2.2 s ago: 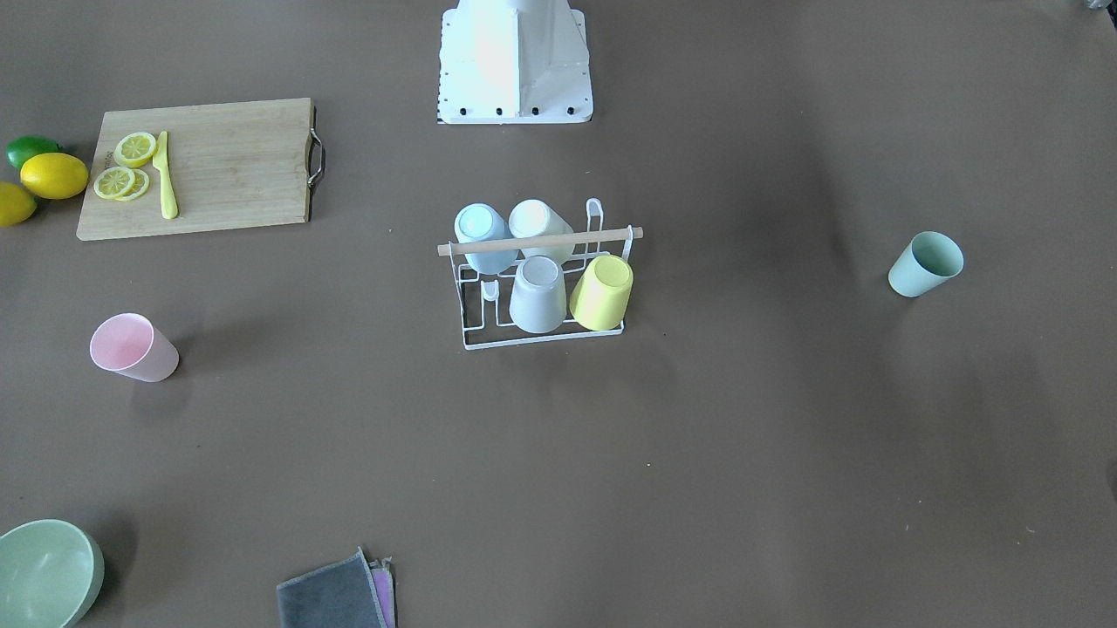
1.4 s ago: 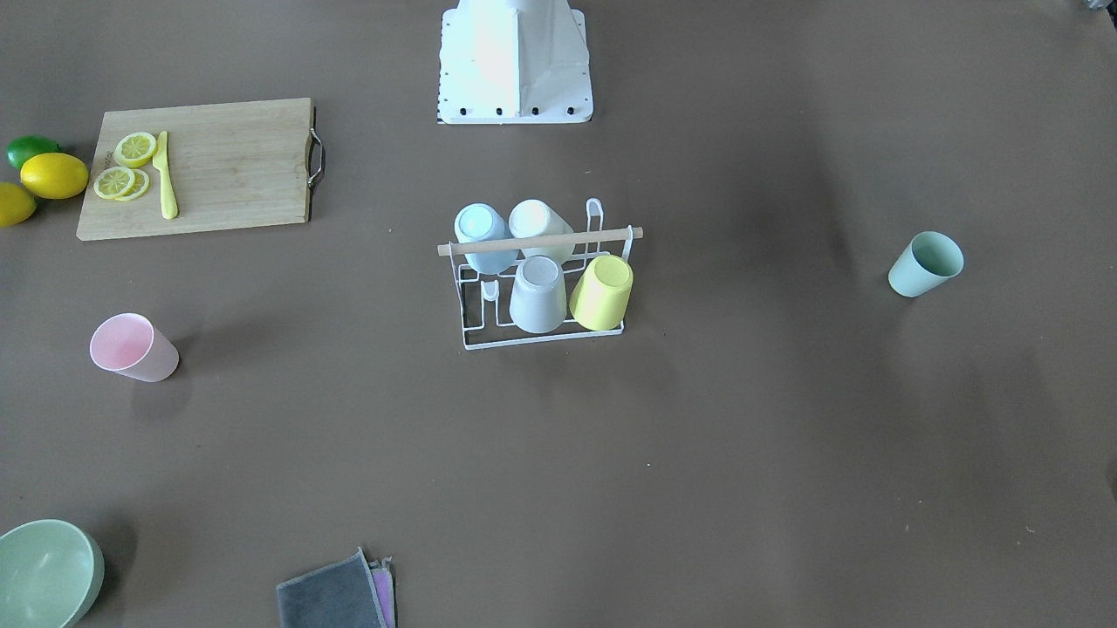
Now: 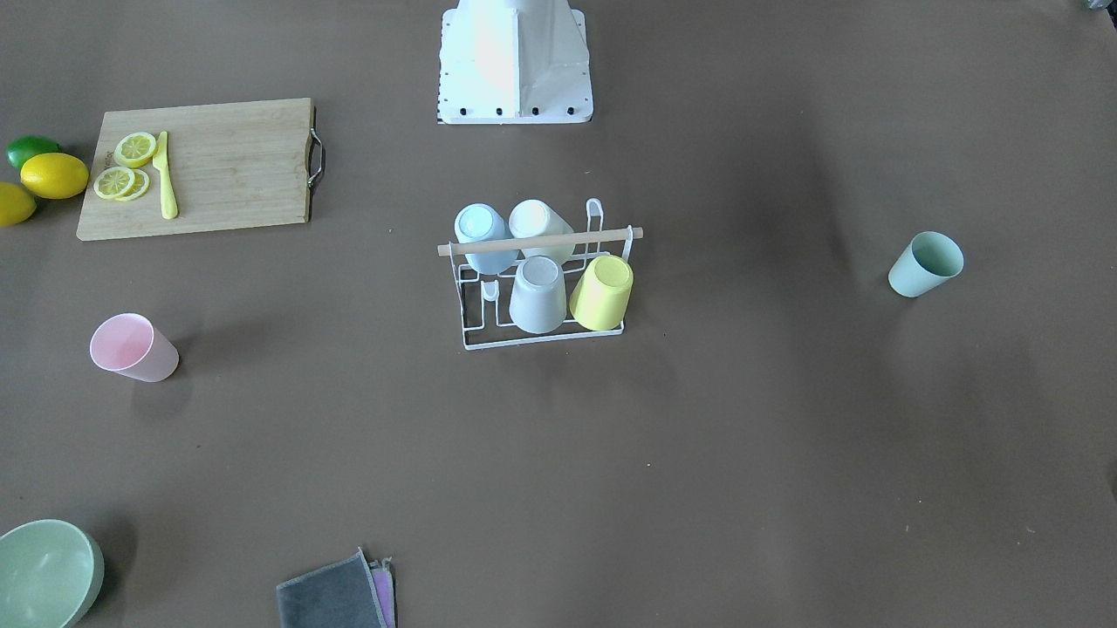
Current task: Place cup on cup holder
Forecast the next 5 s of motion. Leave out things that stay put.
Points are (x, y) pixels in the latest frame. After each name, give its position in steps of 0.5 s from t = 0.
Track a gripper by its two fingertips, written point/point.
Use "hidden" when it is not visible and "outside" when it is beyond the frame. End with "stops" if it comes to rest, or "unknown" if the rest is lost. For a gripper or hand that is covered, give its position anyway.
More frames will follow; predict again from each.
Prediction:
robot's left gripper: outside outside outside outside outside outside outside/(1104, 333) (1110, 350)/(1040, 349) (1051, 342)/(983, 340) (1007, 323)/(942, 319) (974, 312)/(912, 307)
robot's right gripper: outside outside outside (0, 366)/outside (70, 397)/outside (145, 391)/(56, 428) (178, 378)/(100, 427) (198, 371)/(136, 431) (209, 364)/(165, 428) (198, 358)/(169, 424) (201, 344)/(183, 408)

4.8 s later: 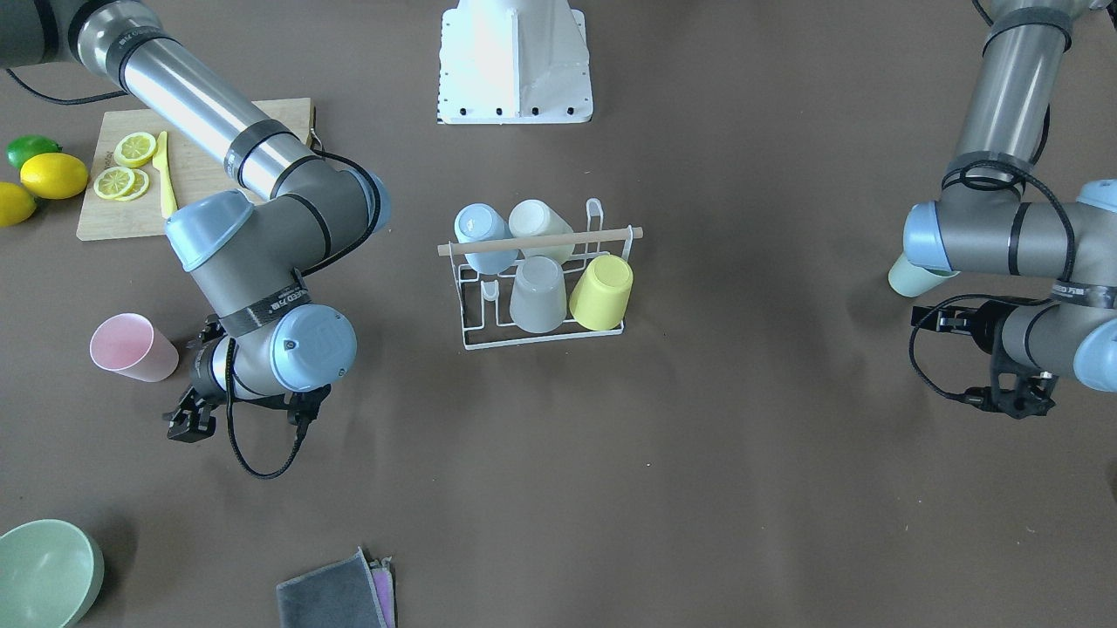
pink cup: (134, 347) (134, 347) (134, 347) (134, 347) (132, 346) (129, 345) (127, 345) (126, 345) (120, 345) (114, 345) (108, 344)
robot's left gripper: (984, 318)/(921, 313) (971, 305)/(910, 300) (955, 299)/(895, 292) (948, 295)/(890, 286) (936, 292)/(879, 282) (933, 284)/(876, 272) (935, 280)/(878, 267) (932, 276)/(875, 263) stops
robot's right gripper: (197, 349)/(175, 414) (205, 338)/(189, 403) (197, 326)/(180, 389) (183, 310)/(162, 371) (179, 308)/(158, 368) (171, 311)/(150, 370) (159, 317)/(138, 377) (149, 322)/(128, 381) (142, 324)/(121, 383) (132, 325)/(110, 383) (122, 327)/(99, 385)

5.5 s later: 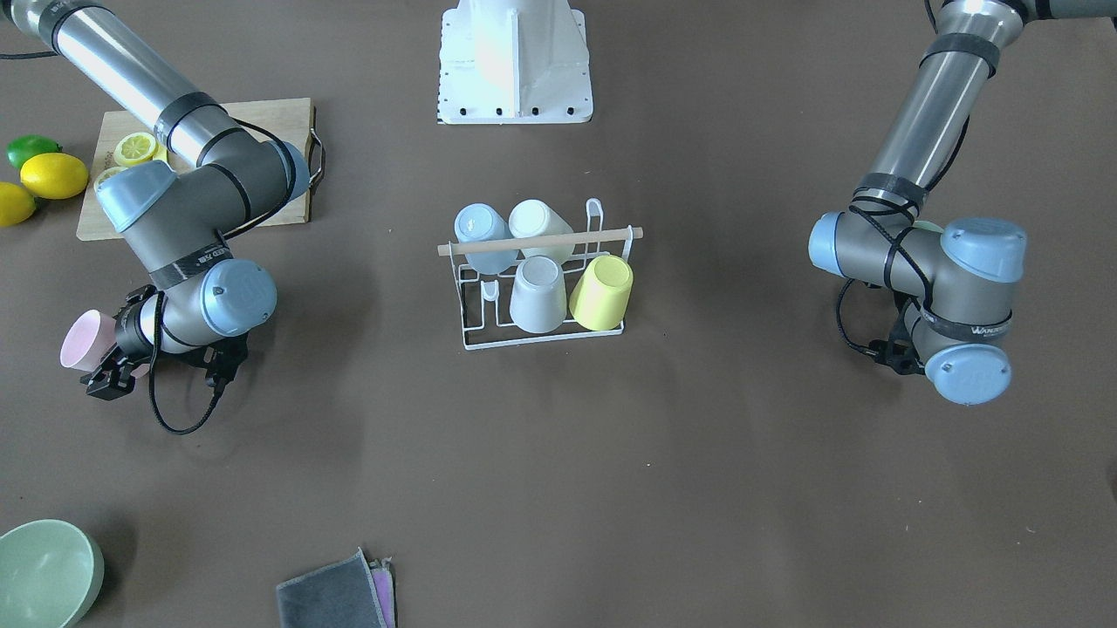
pink cup: (103, 344) (80, 346) (57, 348) (33, 351) (6, 370) (3, 380) (3, 389) (29, 393) (79, 391) (136, 385) (188, 378)
mint green cup: (922, 255) hidden hidden hidden hidden hidden (1072, 222) (1067, 285) (1022, 356) (944, 373) (859, 338)
robot's left gripper: (933, 268)/(877, 254) (934, 266)/(878, 252) (935, 264)/(879, 250) (928, 256)/(886, 246) (948, 235)/(906, 222) (1019, 227)/(969, 215) (1090, 227)/(1029, 222) (1112, 284)/(1047, 281) (1044, 367)/(979, 357) (1003, 433)/(937, 418) (957, 438)/(885, 416)
robot's right gripper: (115, 325)/(93, 380) (109, 331)/(90, 375) (87, 339)/(66, 385) (47, 338)/(14, 384) (16, 337)/outside (25, 350)/outside (44, 378)/outside (85, 387)/(15, 403) (136, 384)/(72, 408) (204, 373)/(144, 409) (264, 361)/(211, 407)

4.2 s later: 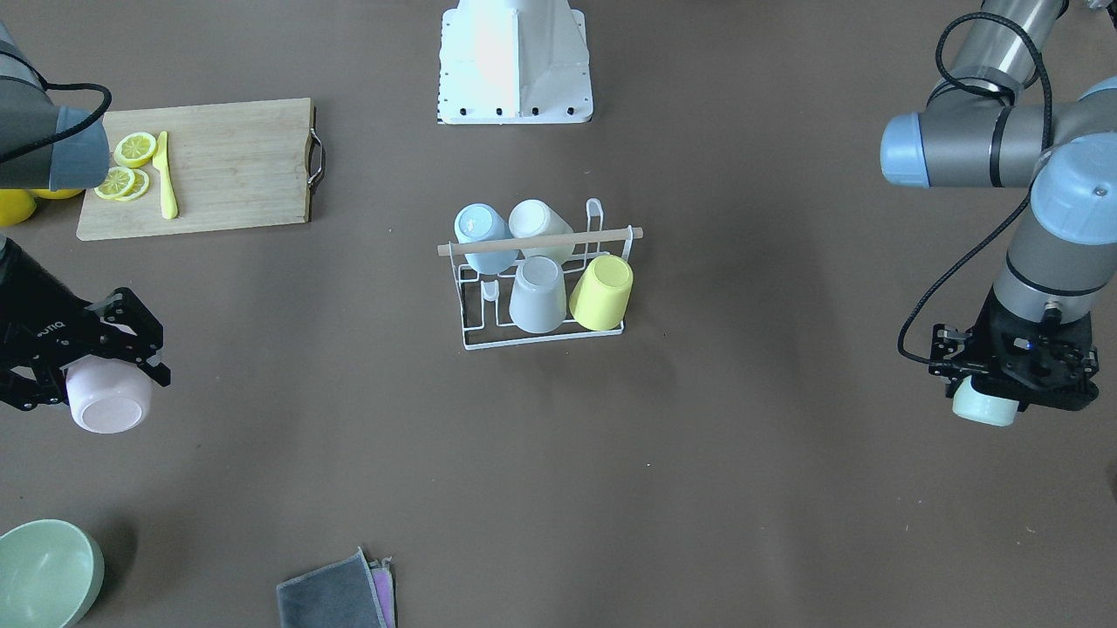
pink cup: (108, 389) (160, 382) (212, 375) (279, 353) (358, 318) (404, 286) (416, 261) (422, 246) (449, 257) (477, 268) (492, 276)
mint green cup: (990, 391) (904, 357) (819, 323) (742, 270) (670, 201) (642, 162) (634, 157) (623, 165) (612, 169) (601, 174) (595, 178)
robot's left gripper: (1018, 404)/(954, 391) (984, 448)/(916, 429) (889, 395)/(817, 370) (739, 302)/(675, 278) (684, 229)/(624, 205) (661, 182)/(608, 162) (659, 185)/(608, 167) (646, 188)/(595, 171) (632, 189)/(581, 171) (619, 196)/(569, 179) (616, 203)/(567, 187)
robot's right gripper: (168, 382)/(106, 412) (237, 366)/(180, 406) (275, 359)/(222, 408) (306, 357)/(256, 418) (407, 313)/(368, 375) (460, 268)/(429, 331) (446, 233)/(429, 298) (463, 224)/(457, 286) (501, 252)/(497, 308) (520, 256)/(516, 309) (519, 265)/(515, 316)

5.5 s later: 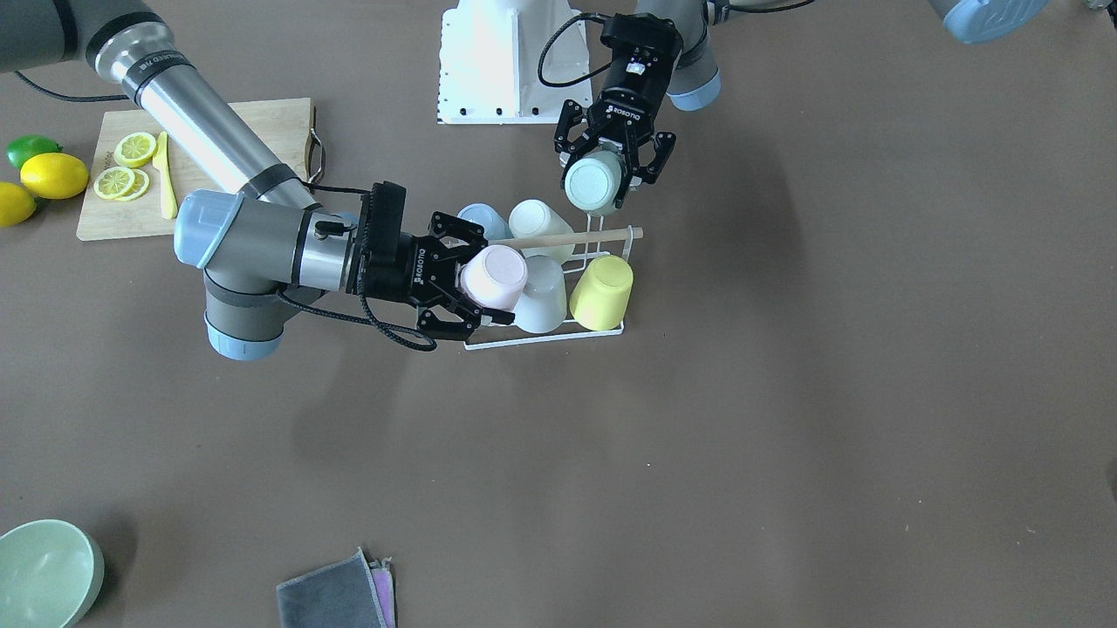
pink cup: (492, 279) (497, 278) (496, 277) (495, 276) (492, 283) (489, 299) stops
mint green cup: (593, 181) (590, 183) (591, 185) (591, 187) (592, 196) (593, 214) stops
robot's left gripper: (615, 206)/(565, 189) (611, 207)/(561, 190) (612, 210)/(563, 194) (612, 214)/(564, 198) (616, 214)/(562, 196) (625, 211)/(559, 189) (642, 194)/(568, 168) (765, 224)/(663, 200) (1011, 339)/(874, 343) (1019, 422)/(895, 421) (1033, 439)/(923, 428)
robot's right gripper: (520, 266)/(516, 317) (524, 264)/(521, 315) (523, 265)/(519, 315) (522, 263)/(518, 313) (513, 255)/(508, 320) (510, 256)/(505, 323) (503, 263)/(496, 331) (474, 296)/(459, 372) (428, 334)/(398, 412) (349, 379)/(298, 449) (256, 434)/(185, 479)

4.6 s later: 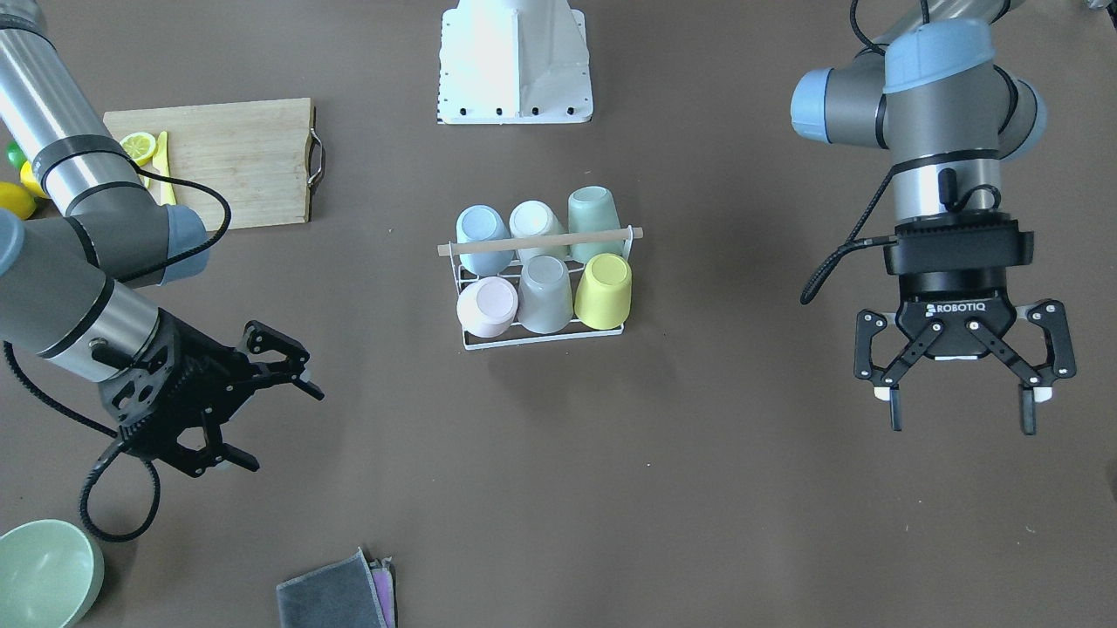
robot's left gripper: (1022, 434)/(900, 430) (1032, 432)/(928, 418) (1085, 382)/(991, 371) outside outside outside outside outside outside outside outside
robot's right gripper: (321, 398)/(263, 462) (231, 443)/(156, 481) (156, 405)/(77, 425) (70, 316)/outside outside outside outside outside outside outside outside

